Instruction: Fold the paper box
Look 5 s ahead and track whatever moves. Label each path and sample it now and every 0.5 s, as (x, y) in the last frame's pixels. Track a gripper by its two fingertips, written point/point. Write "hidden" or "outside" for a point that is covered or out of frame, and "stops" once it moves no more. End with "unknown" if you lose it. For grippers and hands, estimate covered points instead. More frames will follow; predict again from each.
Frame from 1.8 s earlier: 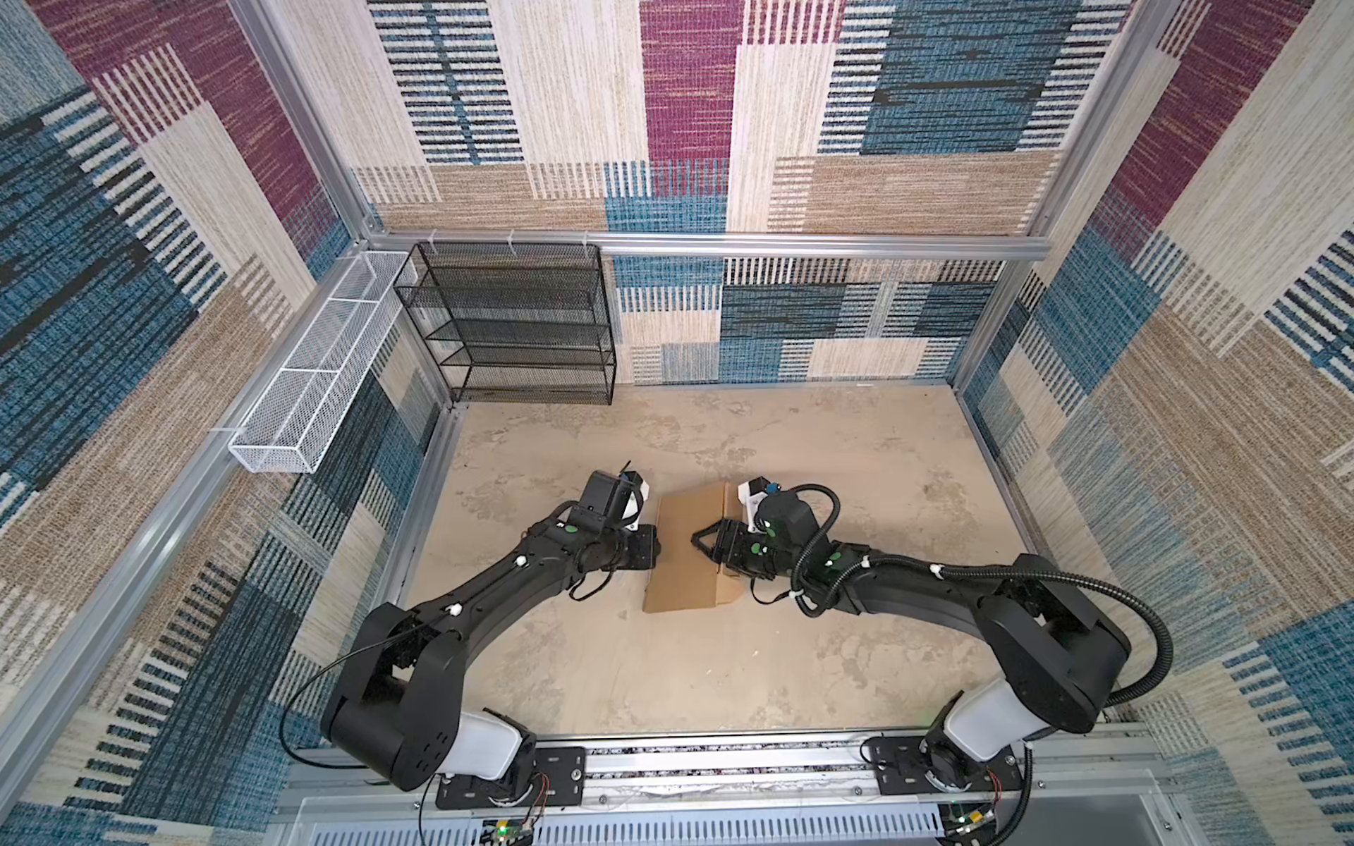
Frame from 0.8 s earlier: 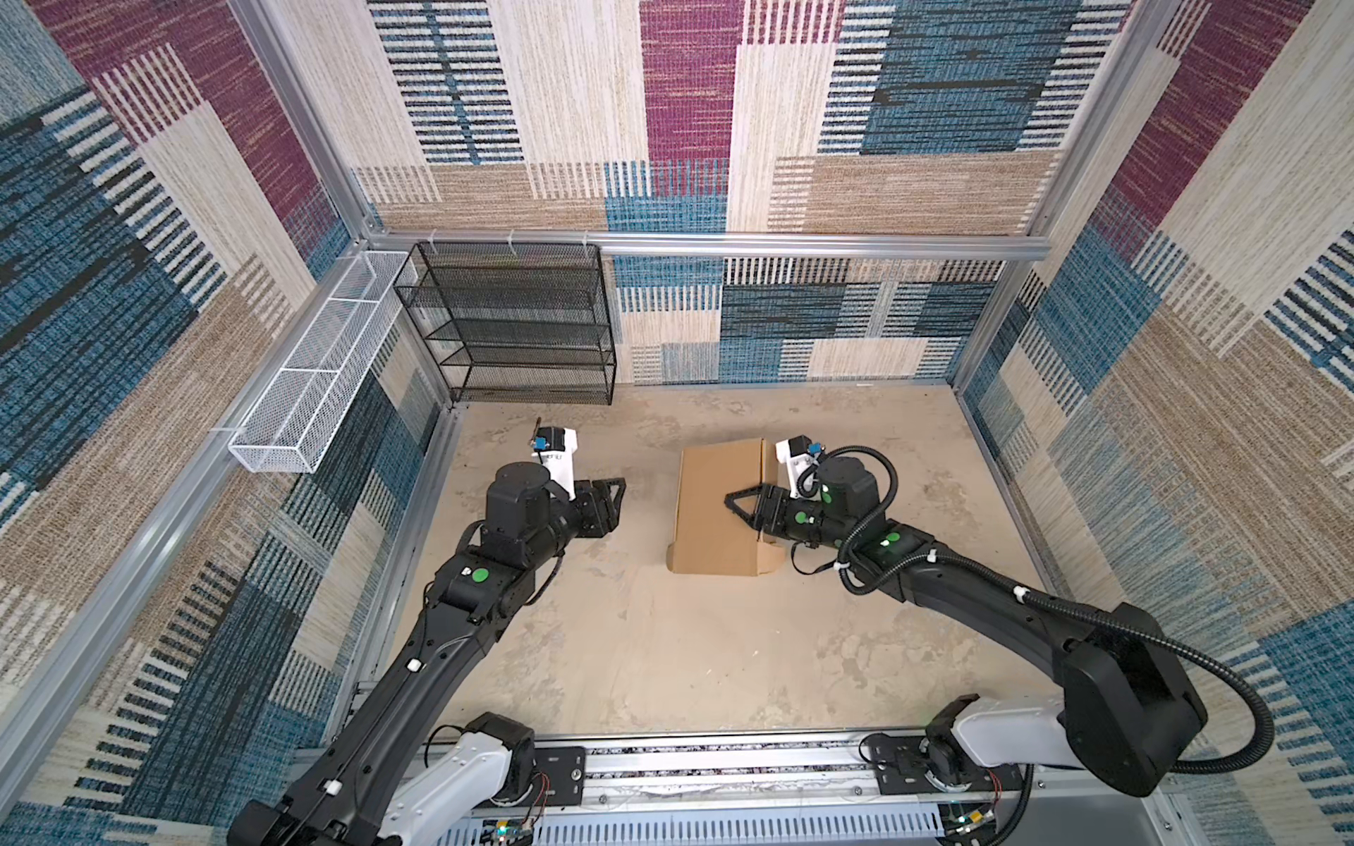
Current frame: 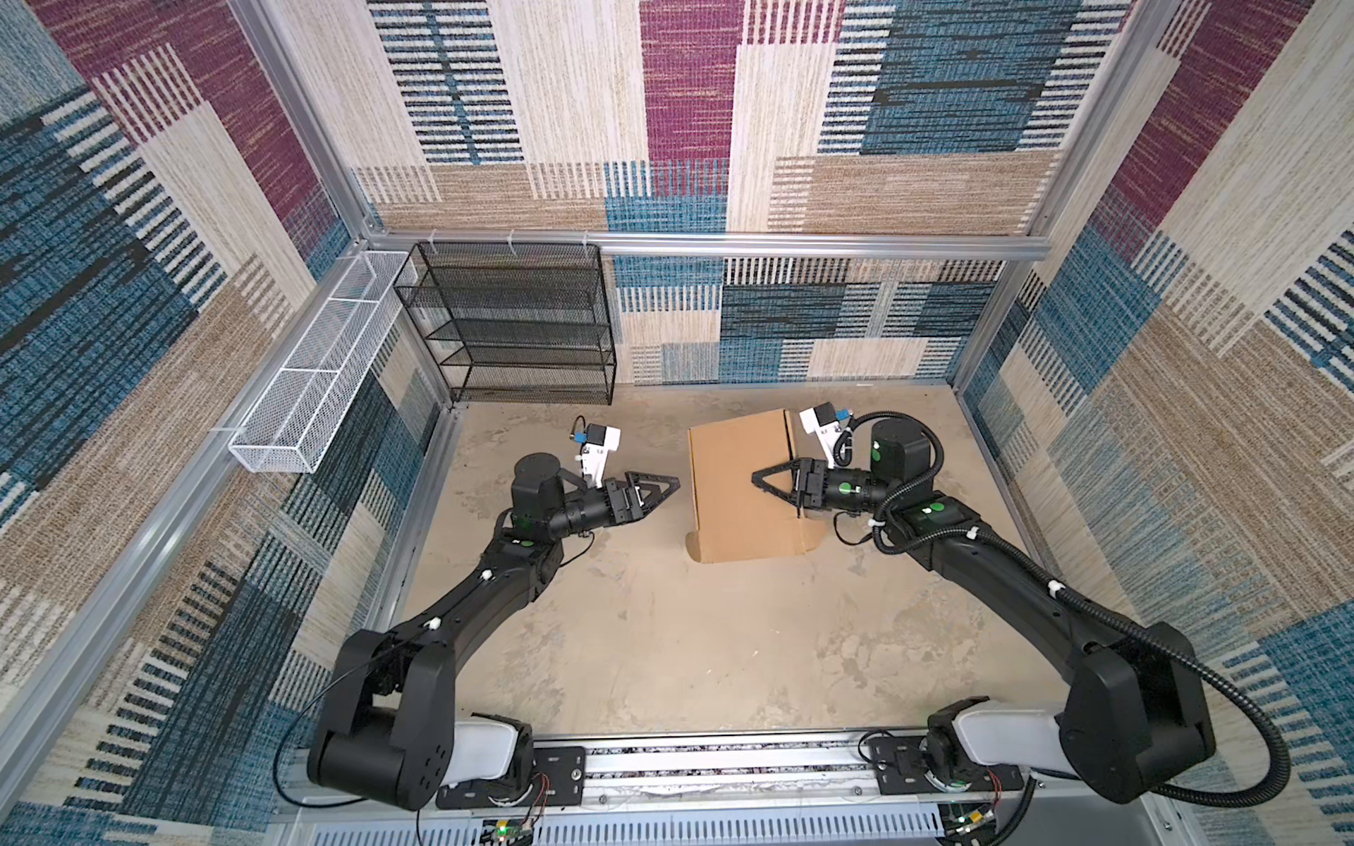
brown cardboard box: (749, 489) (747, 489) (744, 488) (743, 483) (743, 481) (736, 476) (724, 467) (689, 454) (668, 454) (666, 466) (668, 478)
robot's left gripper: (659, 489)/(677, 483) (702, 490)/(708, 489) (718, 480)/(717, 479) (728, 471)/(727, 470) (730, 466)/(730, 465) (733, 468)/(732, 466) (711, 455)/(710, 451) (671, 442)/(666, 431) (661, 463)/(654, 443) (662, 478)/(654, 454) (659, 495)/(657, 468)
robot's right gripper: (753, 477)/(762, 480) (751, 480)/(756, 481) (749, 479)/(752, 479) (748, 473)/(750, 473) (747, 470)/(749, 470) (746, 471)/(749, 472) (756, 467)/(768, 463) (783, 449)/(816, 432) (780, 469)/(815, 437) (754, 509)/(787, 460) (751, 528)/(784, 479)

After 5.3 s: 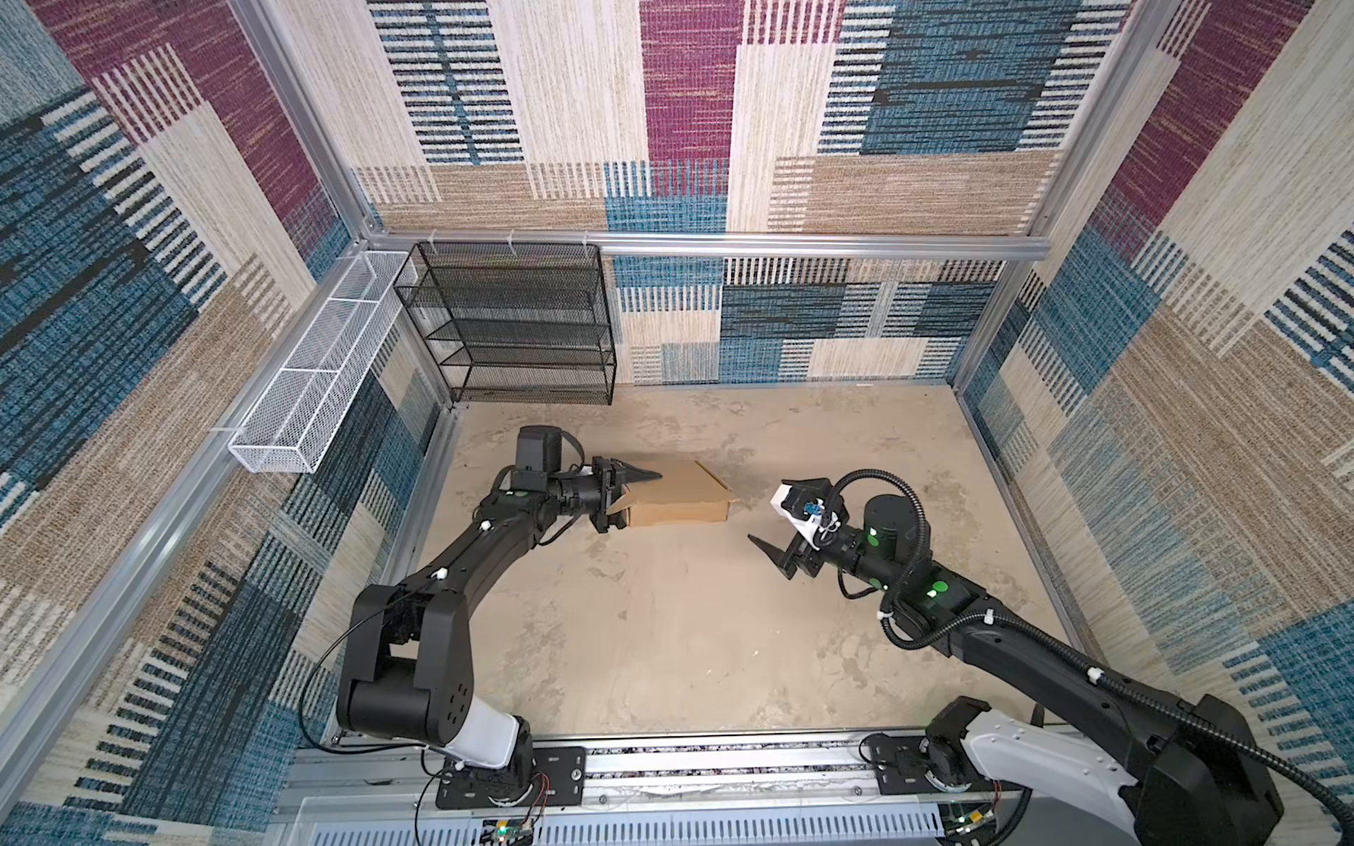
brown cardboard box: (673, 493) (683, 523) (678, 529) (669, 533) (674, 534) (678, 535) (679, 535) (679, 534) (680, 532) (681, 529) (688, 516)
robot's left gripper: (658, 504)/(660, 476) (663, 528)/(673, 499) (660, 535)/(673, 506) (656, 536)/(669, 508) (661, 535)/(674, 507) (665, 535)/(678, 506) (665, 535)/(679, 507) (667, 535)/(680, 507) (668, 534)/(681, 505) (670, 531)/(683, 502) (637, 526)/(660, 469)
robot's right gripper: (750, 536)/(781, 485) (735, 565)/(761, 510) (723, 573)/(749, 519) (708, 575)/(731, 519) (702, 576)/(727, 517) (690, 572)/(714, 514) (684, 560)/(708, 511) (685, 557)/(705, 515) (686, 552)/(701, 517) (688, 548)/(703, 516) (697, 543)/(713, 512)

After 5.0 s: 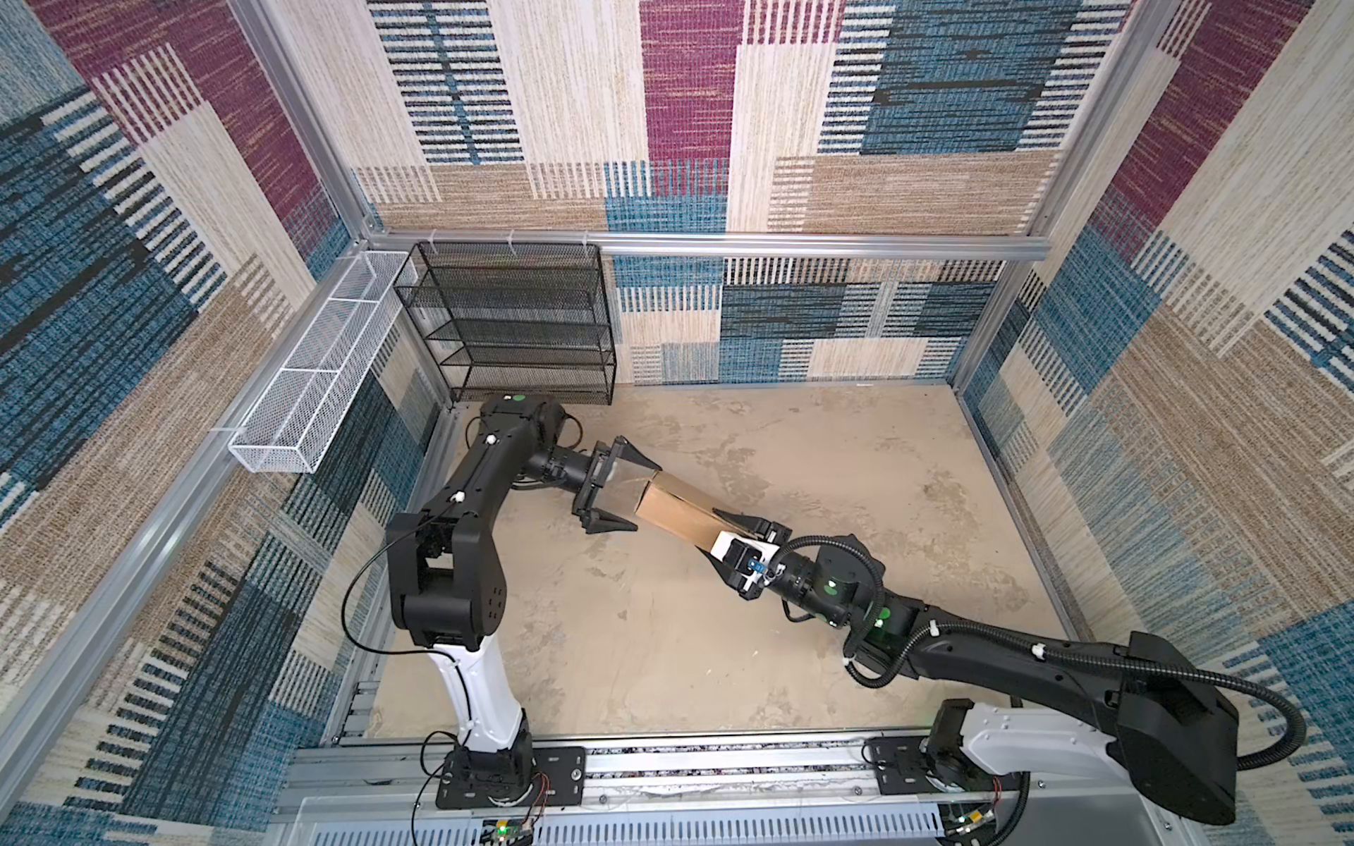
brown cardboard box: (688, 516) (698, 533) (696, 535) (692, 540) (690, 548) (688, 556) (688, 558) (690, 563) (689, 573) stops
robot's left gripper: (638, 526)/(660, 470) (533, 473)/(574, 434) (551, 484)/(594, 461) (571, 484)/(596, 484) (598, 511)/(628, 526) (619, 516)/(638, 529) (639, 529)/(642, 531) (642, 531)/(644, 533) (637, 541)/(638, 542) stops
robot's right gripper: (697, 543)/(713, 512) (705, 559)/(721, 528) (706, 565)/(721, 534) (707, 569)/(721, 539) (701, 578)/(713, 546) (701, 582)/(711, 551) (700, 584)/(711, 553) (703, 587)/(714, 555) (700, 597)/(710, 566) stops

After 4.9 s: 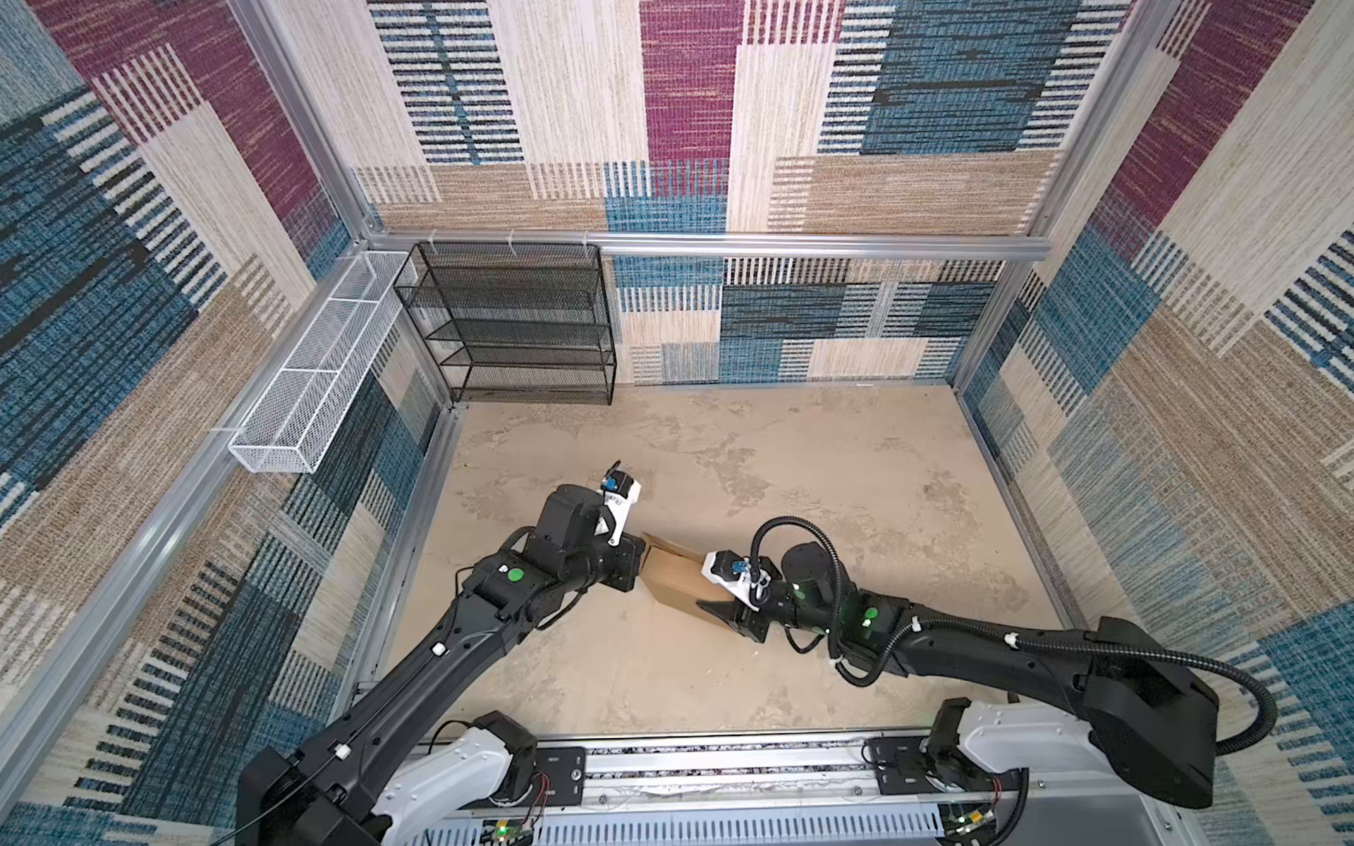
robot's right gripper: (698, 605)/(708, 575) (701, 609)/(713, 575) (702, 616)/(720, 566) (715, 610)/(740, 555) (741, 548)/(760, 526) (763, 542)/(764, 541) (756, 568)/(757, 567) (746, 570)/(747, 569) (746, 573)/(747, 572) (758, 570)/(763, 566) (741, 562)/(765, 546)

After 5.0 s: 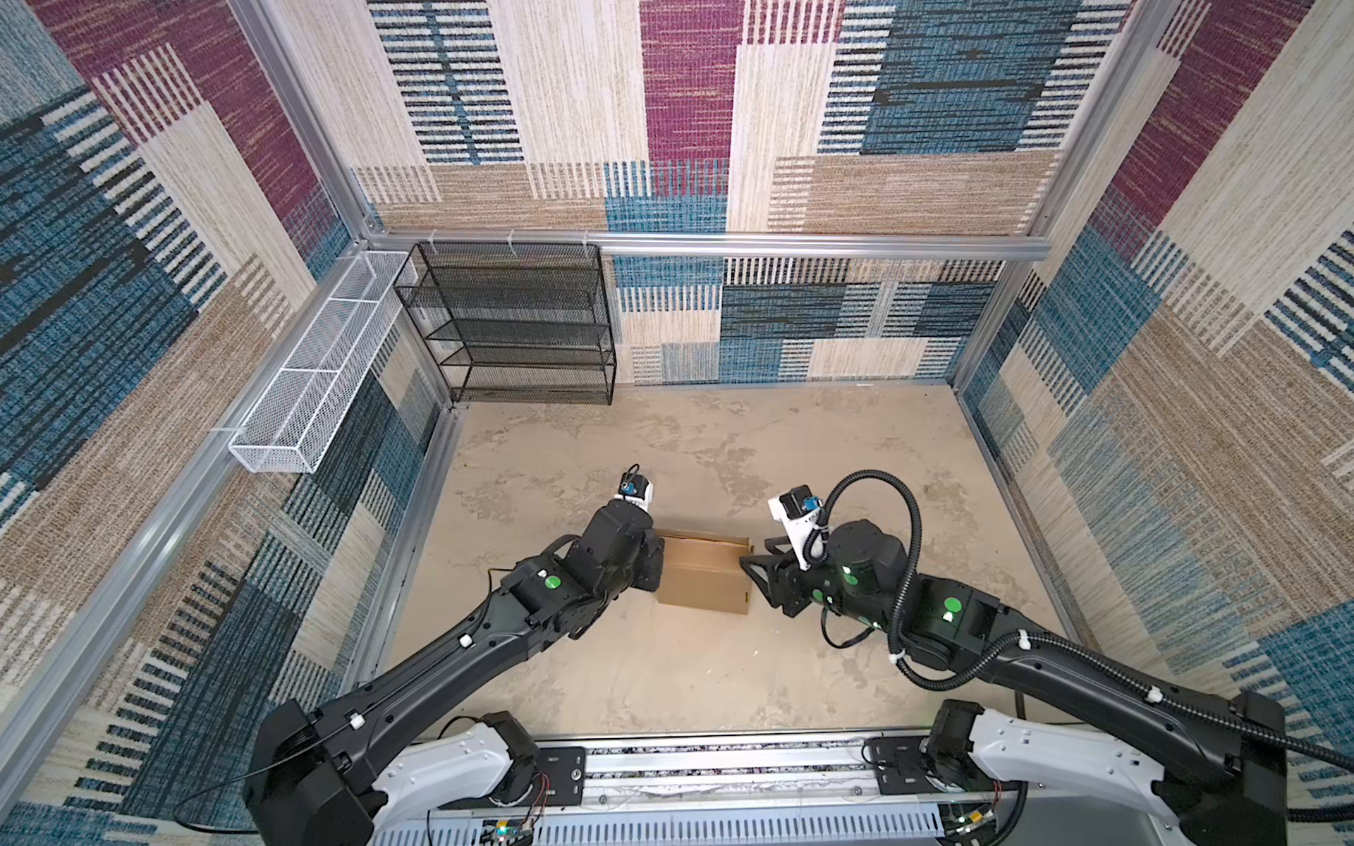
robot's left gripper: (648, 542)/(651, 542) (651, 541)/(653, 541) (650, 542)/(652, 542) (652, 540)/(654, 541) (655, 540)/(657, 541) (656, 541)/(658, 542) (657, 542)/(659, 542) (652, 546)/(654, 546) (650, 551)/(659, 553) (643, 550)/(664, 555) (593, 549)/(630, 547)
robot's right gripper: (741, 562)/(765, 546) (726, 566)/(762, 518) (730, 585)/(755, 524) (722, 577)/(741, 517) (721, 581)/(737, 527) (719, 579)/(733, 531) (719, 575)/(730, 536) (716, 574)/(727, 539) stops

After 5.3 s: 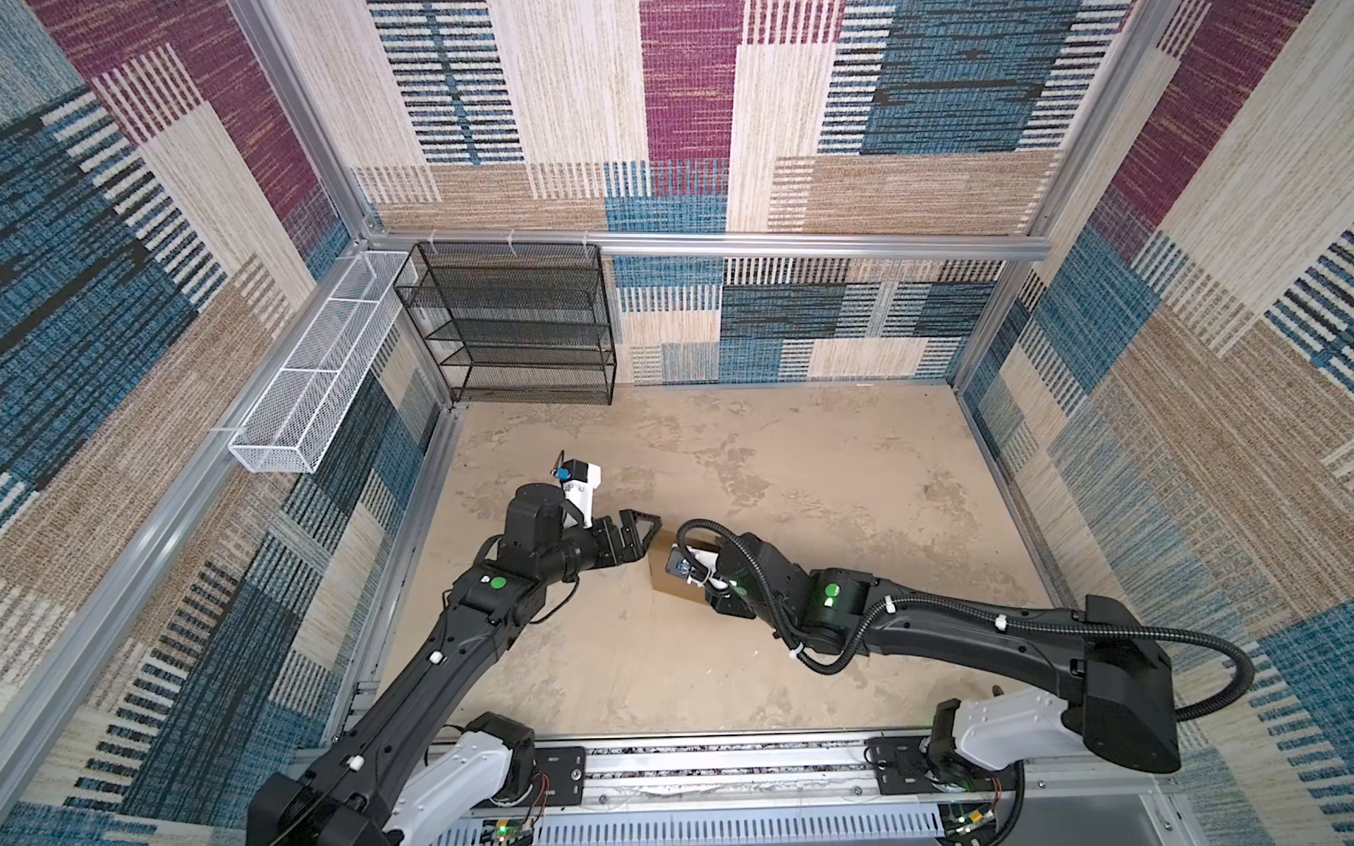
robot's left gripper: (617, 530)/(659, 522) (641, 536)/(672, 527) (649, 542)/(669, 536) stops
robot's right gripper: (708, 572)/(719, 540) (708, 573)/(718, 542) (708, 573)/(717, 543) (706, 575)/(725, 526) (721, 527)/(759, 495) (740, 552)/(769, 550) (743, 556)/(767, 560) (740, 564)/(758, 567) stops

